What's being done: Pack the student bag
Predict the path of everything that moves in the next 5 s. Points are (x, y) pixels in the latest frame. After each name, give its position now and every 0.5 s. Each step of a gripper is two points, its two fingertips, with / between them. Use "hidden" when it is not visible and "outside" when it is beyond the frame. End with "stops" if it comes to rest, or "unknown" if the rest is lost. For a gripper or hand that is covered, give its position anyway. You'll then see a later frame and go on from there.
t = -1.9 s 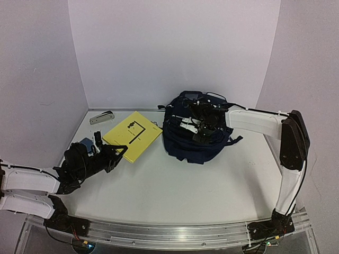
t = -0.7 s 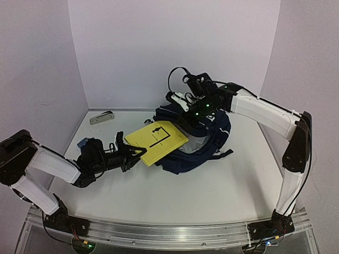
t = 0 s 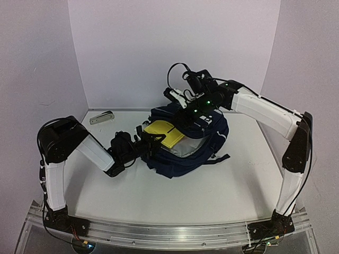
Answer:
yellow book: (170, 130) (188, 126) (189, 126) (190, 126) (190, 126) hidden hidden hidden hidden hidden hidden
navy blue backpack: (186, 139) (186, 138) (187, 138) (188, 138) (189, 138) (190, 139) (192, 141) (195, 143) stops
left gripper: (166, 135)/(164, 139) (173, 128)/(171, 132) (173, 128)/(169, 135) (174, 128)/(167, 138) (174, 129)/(165, 142) (160, 126)/(149, 138) (147, 124)/(137, 133) (158, 134)/(156, 137) (163, 135)/(161, 143) (166, 137)/(163, 145) (164, 135)/(161, 143)
right gripper: (173, 120)/(175, 122) (173, 121)/(175, 123) (175, 123)/(177, 125) (176, 125)/(178, 127) (178, 127)/(180, 129) (182, 140)/(185, 142) (191, 155)/(194, 156) (205, 154)/(208, 156) (208, 154)/(210, 156) stops

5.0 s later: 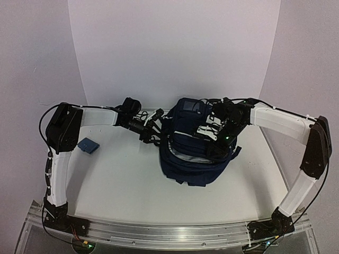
left gripper: (164, 135)/(161, 143) (165, 138)/(162, 145) (165, 140)/(163, 146) (165, 141)/(163, 147) (165, 139)/(163, 146) (166, 139)/(164, 145) (166, 142)/(164, 145) (164, 142)/(163, 145) (163, 143)/(161, 147) (160, 144)/(158, 149) (160, 145)/(158, 150)
right gripper: (208, 156)/(210, 157) (207, 157)/(210, 158) (207, 158)/(209, 159) (207, 158)/(209, 159) (207, 158)/(209, 159) (206, 158)/(209, 159) (205, 159)/(208, 160) (203, 160)/(206, 161) (201, 160)/(204, 161) (199, 160)/(202, 161) (198, 160)/(201, 161)

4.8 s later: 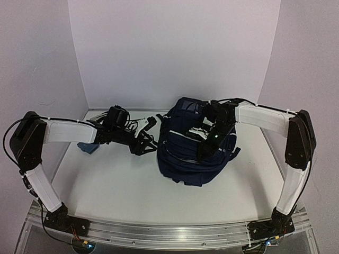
navy blue backpack: (195, 143) (195, 143) (195, 143) (194, 143) (193, 144) (192, 142) (188, 143) (184, 143) (179, 142) (177, 141) (176, 141)
left gripper: (159, 144)/(157, 150) (162, 145)/(160, 150) (163, 146)/(161, 149) (160, 144)/(160, 146) (166, 154)/(165, 156) (165, 153)/(165, 155) (167, 156)/(166, 158) (168, 160)/(167, 162) (178, 168)/(177, 170) (185, 168)/(184, 171) (181, 163)/(177, 169)
right gripper: (198, 160)/(201, 161) (198, 160)/(201, 161) (199, 160)/(201, 161) (197, 160)/(200, 161) (194, 159)/(197, 160) (186, 156)/(189, 157) (191, 159)/(194, 160) (197, 163)/(200, 164) (189, 161)/(192, 162) (189, 158)/(191, 160) (190, 162)/(194, 164)

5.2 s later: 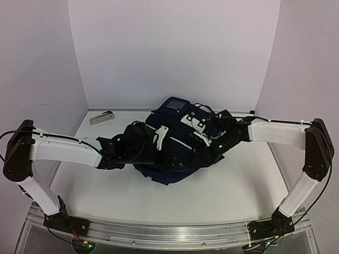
left gripper: (179, 161)/(174, 168) (169, 152)/(164, 159) (159, 143)/(154, 150) (156, 150)/(150, 157) (156, 164)/(151, 169) (167, 167)/(161, 172) (169, 170)/(166, 174) (170, 171)/(167, 175) (171, 169)/(169, 173) (171, 166)/(169, 170) (170, 166)/(169, 170)
right gripper: (190, 163)/(195, 166) (188, 165)/(194, 168) (185, 167)/(193, 170) (186, 164)/(193, 168) (187, 162)/(190, 164) (187, 161)/(190, 164) (188, 161)/(190, 163) (188, 161)/(191, 163) (189, 161)/(192, 163) (194, 159)/(197, 161) (207, 151)/(209, 153)

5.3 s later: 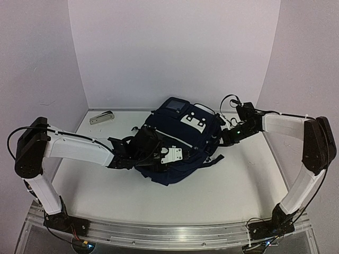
left gripper: (169, 167)/(167, 170) (171, 165)/(170, 168) (176, 162)/(172, 167) (165, 163)/(160, 168) (160, 163)/(157, 167) (161, 162)/(158, 165) (163, 159)/(159, 164) (165, 155)/(160, 162) (180, 155)/(175, 161) (190, 155)/(186, 159) (192, 154)/(189, 158)
right gripper: (217, 143)/(218, 146) (215, 139)/(217, 142) (211, 140)/(214, 143) (200, 150)/(204, 153) (197, 153)/(200, 155) (195, 154)/(198, 156) (189, 157)/(193, 159) (184, 159)/(188, 162) (199, 145)/(204, 148) (199, 147)/(202, 149) (197, 148)/(199, 150)

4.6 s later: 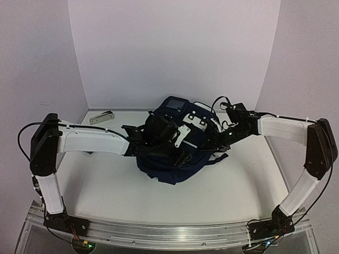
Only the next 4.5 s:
navy blue backpack: (179, 140) (179, 140) (179, 140) (179, 140) (179, 140) (179, 140) (179, 140) (183, 141) (185, 143) (185, 143)
left gripper: (192, 155)/(188, 159) (192, 154)/(190, 157) (192, 155)/(189, 160) (191, 157)/(189, 162) (192, 158)/(191, 162) (190, 155)/(189, 157) (179, 152)/(178, 154) (160, 143)/(159, 146) stops
right gripper: (198, 148)/(201, 150) (197, 148)/(199, 150) (196, 148)/(199, 150) (196, 148)/(198, 150) (195, 149)/(197, 151) (194, 149)/(197, 151) (197, 149)/(199, 151) (206, 145)/(209, 148) (192, 140)/(202, 144) (186, 144)/(197, 148)

